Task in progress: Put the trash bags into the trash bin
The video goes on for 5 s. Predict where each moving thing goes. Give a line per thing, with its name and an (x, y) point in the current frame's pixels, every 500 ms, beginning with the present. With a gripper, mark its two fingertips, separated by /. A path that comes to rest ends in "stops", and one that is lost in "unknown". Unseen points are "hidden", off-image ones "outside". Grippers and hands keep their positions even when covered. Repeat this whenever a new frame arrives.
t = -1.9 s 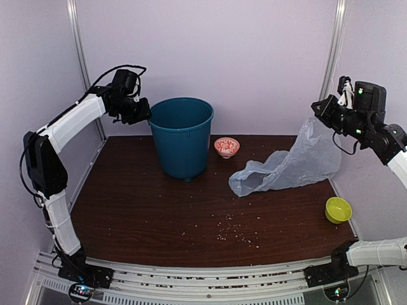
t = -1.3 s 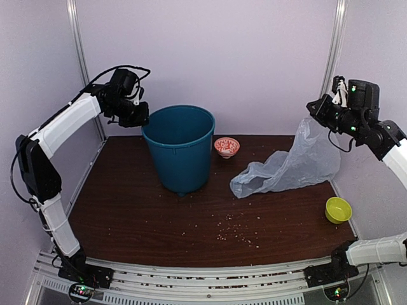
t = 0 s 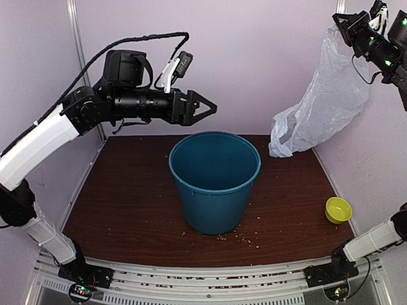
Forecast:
translucent plastic bag: (326, 102) (321, 97) (316, 103) (303, 97) (283, 87) (259, 85) (242, 89) (238, 94) (234, 100) (220, 115) (210, 121)
robot's left gripper: (200, 105)/(217, 110) (262, 121)/(282, 134) (240, 104)/(254, 108) (245, 75)/(245, 75) (229, 44)/(229, 44) (198, 38)/(199, 38) (185, 51)/(185, 51) (179, 37)/(179, 37) (166, 62)/(166, 62) (129, 88)/(129, 88) (111, 104)/(111, 104)
robot's right gripper: (335, 16)/(335, 16) (332, 6)/(332, 7) (330, 12)/(330, 12) (320, 2)/(320, 2) outside outside outside outside outside outside/(212, 3) (235, 23)/(242, 50)

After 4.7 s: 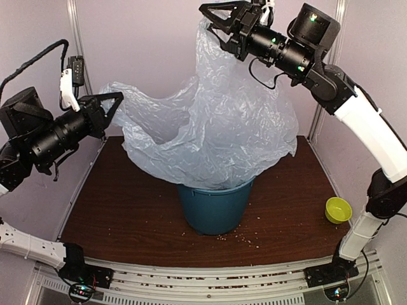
translucent plastic bag: (212, 123) (209, 119) (206, 115) (201, 117) (184, 125) (177, 129) (188, 129) (189, 121) (194, 127) (199, 132) (204, 138)
robot's left gripper: (121, 95)/(121, 95) (107, 102)/(107, 102) (114, 99)/(115, 99) (117, 100)/(118, 100) (123, 100)/(123, 100) (134, 97)/(135, 97) (150, 89)/(150, 89) (144, 78)/(144, 78) (157, 88)/(157, 88) (168, 100)/(168, 100) (167, 97)/(167, 97)
robot's right gripper: (203, 7)/(206, 25) (256, 23)/(259, 52) (313, 73)/(321, 85) (286, 131)/(295, 136) (246, 134)/(253, 137) (225, 146)/(233, 148) (246, 134)/(257, 136) (242, 127)/(249, 129) (232, 156)/(240, 156) (241, 138)/(252, 138) (223, 133)/(231, 133)

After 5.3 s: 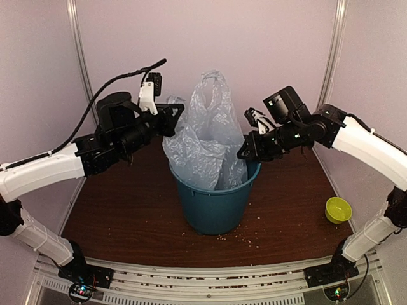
translucent plastic bag: (207, 141) (212, 148) (211, 150) (211, 152) (212, 154) (213, 152) (215, 152) (219, 159) (220, 166) (220, 171) (217, 171)
robot's left gripper: (182, 107)/(182, 107) (191, 117)/(191, 117) (182, 114)/(182, 114) (183, 117)/(183, 117) (187, 123)/(187, 123) (191, 125)/(191, 125) (168, 134)/(168, 134) (171, 170)/(171, 170) (163, 192)/(164, 192) (163, 190)/(163, 191) (149, 171)/(163, 176)
robot's right gripper: (238, 156)/(244, 156) (246, 130)/(257, 132) (219, 100)/(230, 104) (210, 101)/(224, 109) (205, 113)/(212, 117) (229, 123)/(231, 124) (259, 145)/(259, 146) (268, 178)/(268, 178) (268, 190)/(268, 190) (265, 203)/(265, 203) (270, 190)/(281, 192)

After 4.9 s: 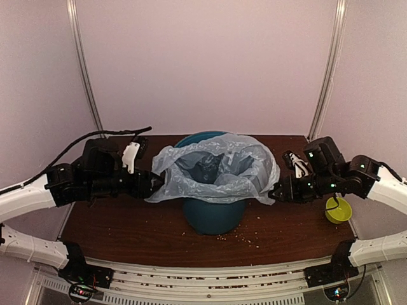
robot's left gripper: (152, 177)/(164, 181) (143, 165)/(157, 175) (147, 156)/(162, 168) (162, 116)/(179, 130) (183, 131)/(195, 155) (174, 127)/(184, 149) (175, 133)/(181, 142) (173, 136)/(173, 136) (182, 134)/(183, 134) (185, 129)/(185, 129) (185, 129)/(185, 129)
robot's right gripper: (269, 195)/(278, 196) (283, 181)/(294, 184) (269, 171)/(286, 173) (258, 144)/(278, 142) (260, 144)/(273, 141) (257, 142)/(266, 140) (255, 137)/(256, 137) (256, 133)/(256, 133) (250, 128)/(255, 128) (246, 127)/(264, 127) (252, 144)/(259, 142)

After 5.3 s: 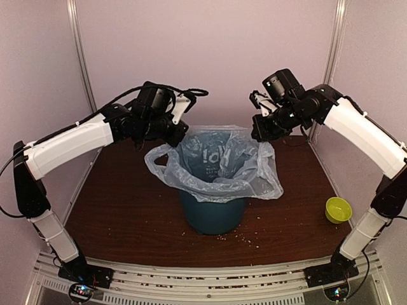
translucent plastic bag: (216, 164) (211, 166) (211, 168) (213, 170) (214, 171) (214, 171) (215, 172) (215, 175) stops
robot's left gripper: (183, 130)/(183, 130) (180, 139)/(180, 139) (182, 144)/(182, 144) (176, 142)/(181, 142) (148, 123)/(160, 122) (146, 164)/(157, 165) (158, 185)/(165, 185) (165, 204)/(169, 204) (163, 206)/(171, 207) (147, 184)/(158, 187) (152, 145)/(166, 147)
robot's right gripper: (254, 135)/(255, 135) (246, 150)/(247, 150) (244, 165)/(245, 165) (247, 160)/(250, 161) (261, 146)/(273, 148) (271, 176)/(289, 181) (262, 195)/(277, 199) (255, 207)/(269, 210) (255, 209)/(270, 211) (265, 186)/(282, 188) (256, 122)/(269, 127)

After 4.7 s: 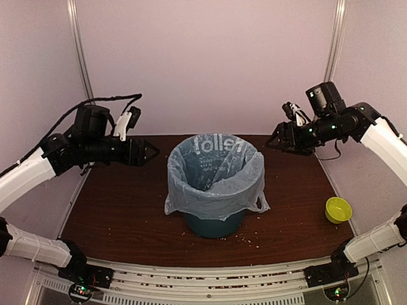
teal trash bin: (215, 183) (215, 183) (217, 183) (243, 187) stops
translucent plastic bag: (216, 177) (216, 177) (218, 177) (242, 181) stops
robot's left gripper: (143, 150)/(159, 153) (154, 164)/(166, 167) (170, 176)/(178, 178) (194, 183)/(203, 187) (168, 184)/(179, 187) (164, 186)/(176, 189) (162, 186)/(174, 189) (161, 187)/(173, 190) (160, 188)/(172, 191) (161, 187)/(174, 190) (164, 183)/(177, 187)
robot's right gripper: (266, 145)/(283, 150) (232, 124)/(238, 126) (218, 156)/(218, 156) (229, 181)/(230, 181) (243, 195)/(243, 195) (240, 208)/(240, 208) (246, 223)/(246, 223) (243, 230)/(243, 230) (243, 230)/(243, 230) (243, 223)/(243, 223) (240, 209)/(240, 209)

